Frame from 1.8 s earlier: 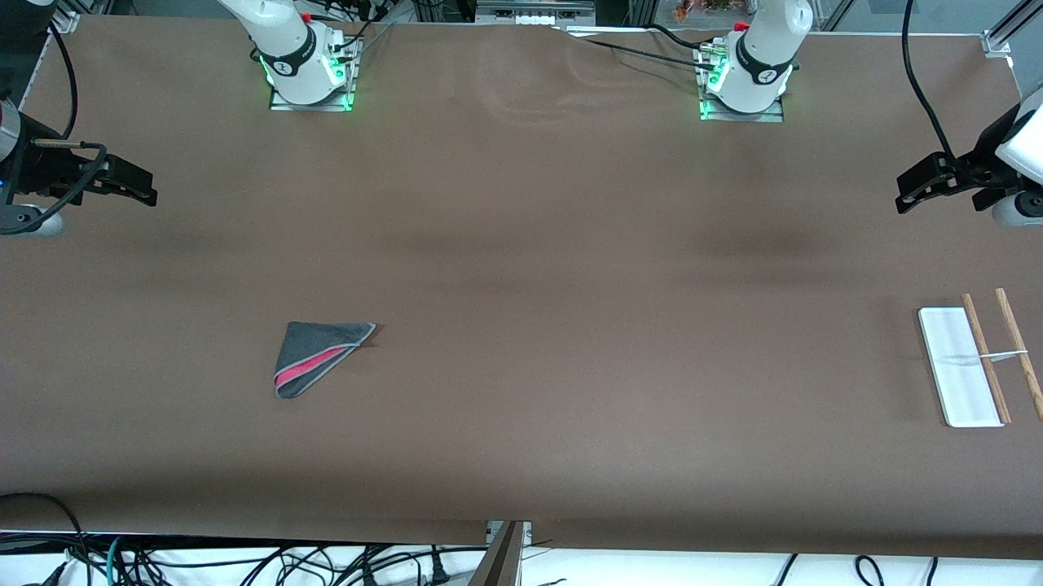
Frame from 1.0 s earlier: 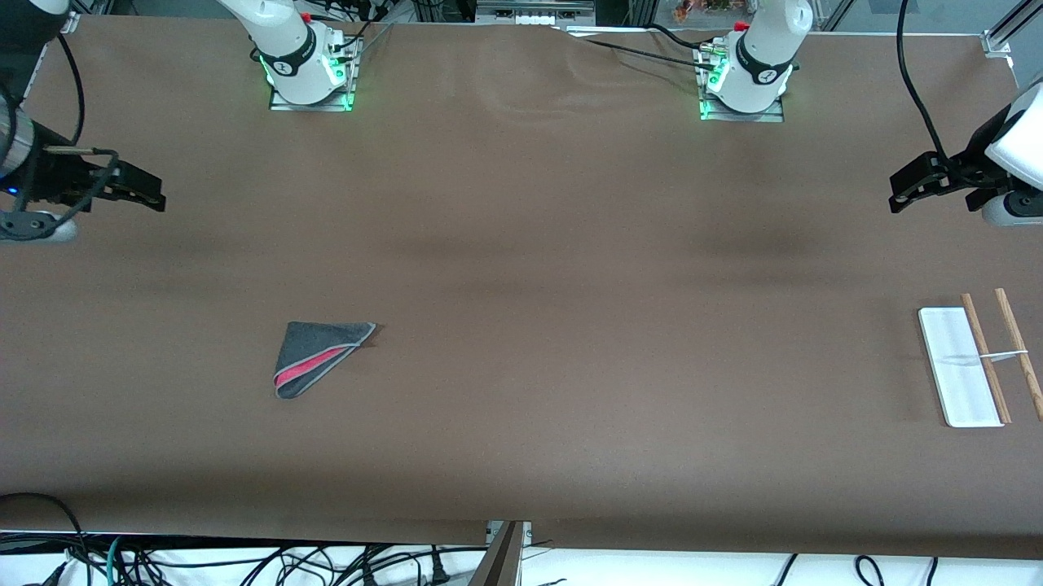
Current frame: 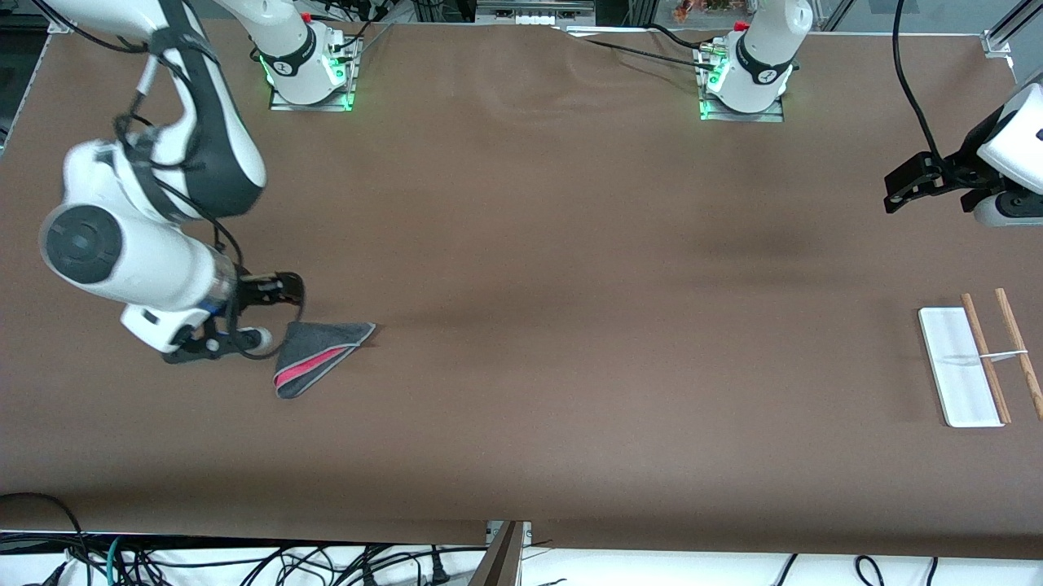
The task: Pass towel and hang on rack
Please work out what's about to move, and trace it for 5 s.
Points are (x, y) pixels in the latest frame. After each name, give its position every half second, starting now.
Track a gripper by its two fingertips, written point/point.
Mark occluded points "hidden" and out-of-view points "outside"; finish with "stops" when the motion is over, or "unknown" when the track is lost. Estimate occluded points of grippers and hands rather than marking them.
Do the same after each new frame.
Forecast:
grey and pink towel: (318, 353) (318, 353) (318, 353) (318, 353) (318, 353) (319, 353) (326, 355) (334, 356) (461, 327) (551, 306) (561, 300)
robot's right gripper: (242, 311)/(296, 302) (306, 337)/(353, 326) (353, 322)/(398, 319) (358, 321)/(400, 321) (357, 324)/(399, 323) (363, 326)/(391, 326) (370, 329)/(371, 329) (370, 336)/(371, 336) (470, 288)/(471, 287) (557, 247)/(558, 247) (592, 230)/(593, 230)

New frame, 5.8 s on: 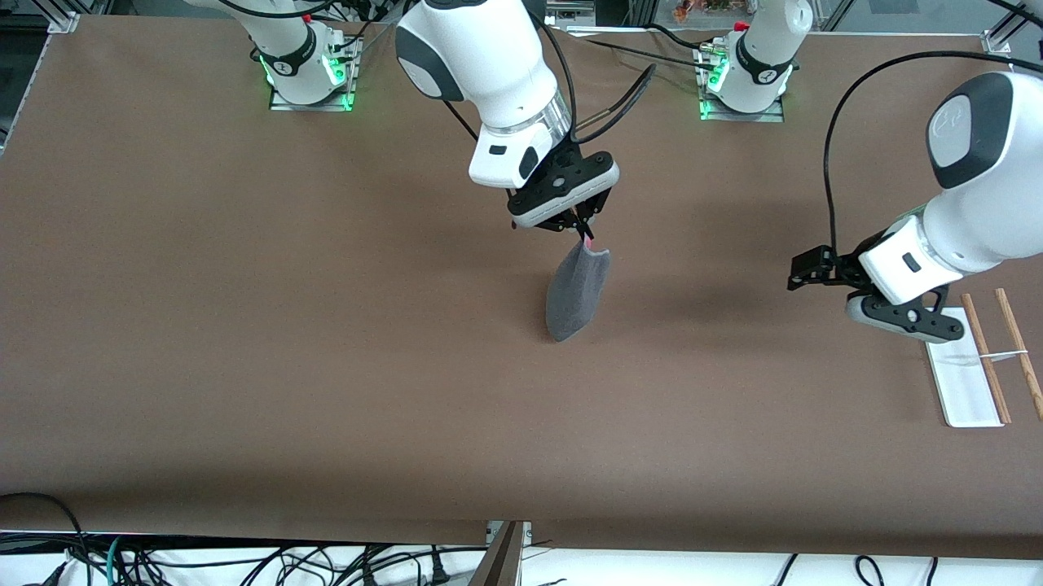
grey and pink towel: (577, 291) (581, 291) (581, 286) (579, 285) (582, 286) (580, 287) (588, 289) (597, 291) (675, 299) (769, 308) (863, 318)
robot's left gripper: (790, 284)/(845, 301) (712, 280)/(747, 313) (647, 253)/(673, 297) (618, 250)/(643, 295) (611, 248)/(636, 294) (598, 257)/(621, 298) (602, 277)/(607, 285) (621, 290)/(622, 291) (663, 295)/(664, 296) (788, 314)/(789, 315) (916, 306)/(917, 308)
robot's right gripper: (586, 239)/(587, 239) (588, 238)/(589, 237) (590, 235)/(591, 235) (590, 235)/(591, 235) (590, 236)/(591, 236) (589, 236)/(590, 236) (589, 236)/(590, 236) (589, 236)/(590, 236) (565, 241)/(604, 236) (476, 288)/(538, 276) (297, 309)/(363, 291)

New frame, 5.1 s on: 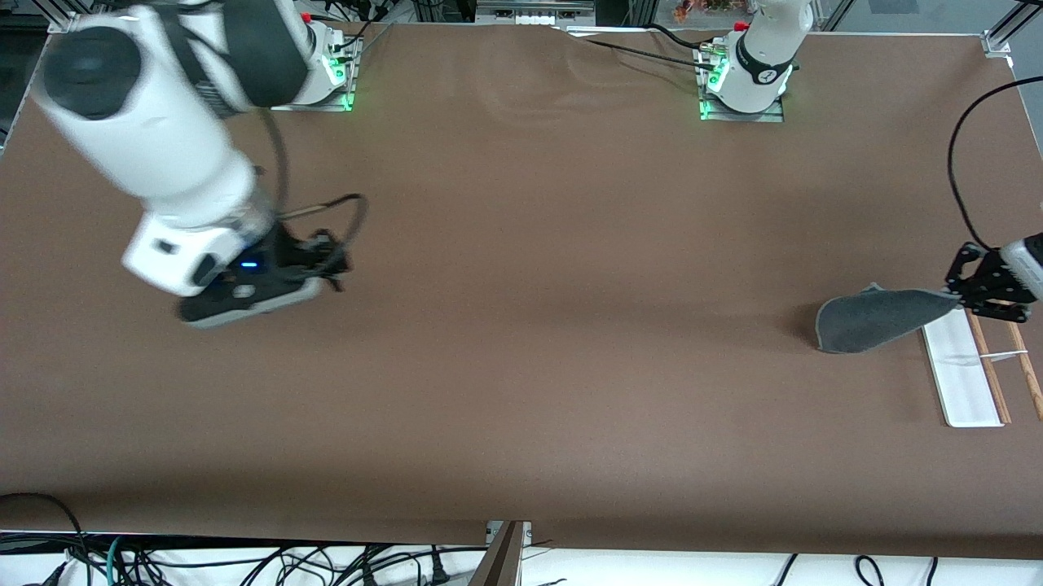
grey and pink towel: (875, 319) (914, 329) (950, 341) (977, 353) stops
robot's left gripper: (929, 306)/(930, 307) (986, 314)/(987, 315) (1030, 317)/(1031, 318) outside outside outside outside outside outside outside (1037, 336)/outside
robot's right gripper: (269, 307)/(336, 288) (120, 252)/(193, 235) (28, 209)/(105, 197) (35, 178)/(111, 168) (48, 178)/(123, 172) (49, 176)/(120, 172) (53, 174)/(124, 169) (50, 181)/(121, 176) stops

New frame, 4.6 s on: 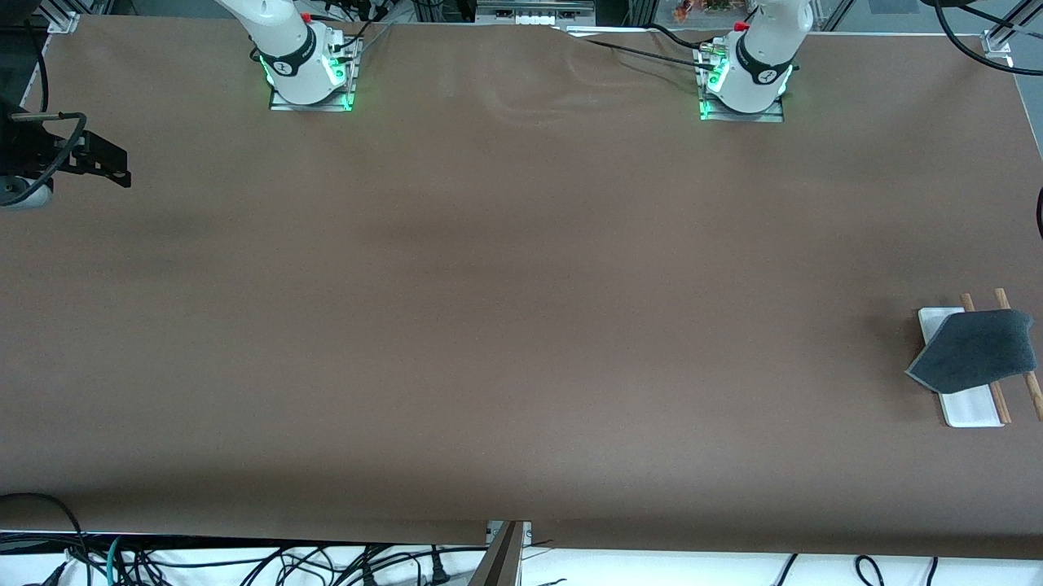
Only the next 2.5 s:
robot's left gripper: outside (1021, 319)/outside (942, 259)/(1017, 286) (893, 220)/(960, 227) (900, 200)/(964, 202) (890, 204)/(954, 204)

